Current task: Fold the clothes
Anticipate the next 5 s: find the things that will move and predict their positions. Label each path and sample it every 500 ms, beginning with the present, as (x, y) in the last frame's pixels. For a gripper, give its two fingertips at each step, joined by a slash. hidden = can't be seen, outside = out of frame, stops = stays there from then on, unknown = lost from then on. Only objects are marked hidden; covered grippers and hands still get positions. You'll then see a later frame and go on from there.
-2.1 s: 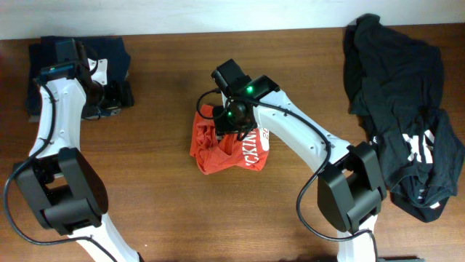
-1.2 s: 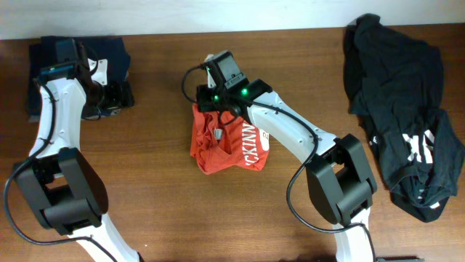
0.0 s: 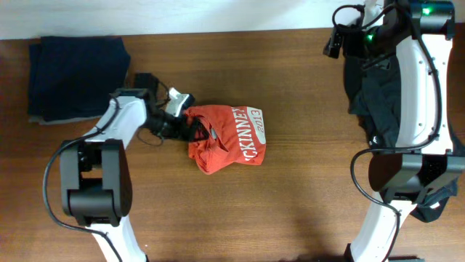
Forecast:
red shirt with white lettering: (226, 138) (232, 137) (232, 124) (194, 66) (112, 32) (70, 18) (81, 68) (73, 87) stops
robot's left gripper: (185, 134)/(207, 136) (198, 137)/(218, 135) (207, 121)/(208, 120) (194, 56)/(195, 55) (86, 23)/(87, 21) (43, 11)/(44, 9) (70, 75)/(71, 73) (41, 117)/(55, 88) (67, 66)/(98, 62) (75, 80)/(107, 76) (32, 40)/(75, 34)
robot's right gripper: (324, 52)/(358, 60) (324, 52)/(358, 60) (324, 53)/(358, 61) (325, 56)/(359, 63) (325, 56)/(360, 63) (325, 60)/(359, 67) (325, 60)/(359, 67) (325, 59)/(359, 66) (313, 67)/(345, 73) (313, 67)/(345, 73) (344, 19)/(385, 23)

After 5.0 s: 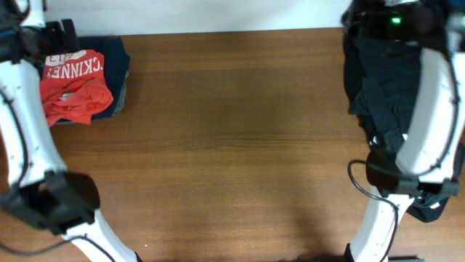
robot's right gripper: (344, 19)/(385, 23) (375, 15)/(427, 16) (375, 25)/(428, 25) (351, 86)/(398, 81) (327, 154)/(365, 150) (328, 159)/(365, 156) (322, 165)/(356, 164) (318, 173)/(351, 172) (319, 169)/(353, 168) (329, 158)/(366, 155) (328, 158)/(366, 156)

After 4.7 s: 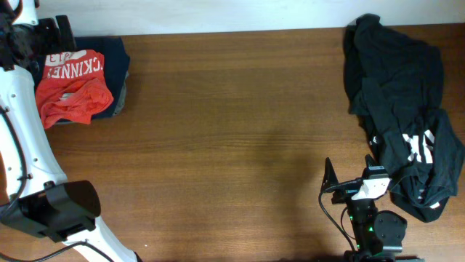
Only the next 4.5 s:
robot's left gripper: (27, 38)/(71, 32) (8, 33)/(59, 26) outside/(54, 61) (81, 125)/(127, 122) (98, 160)/(140, 156) (107, 170)/(145, 164) stops

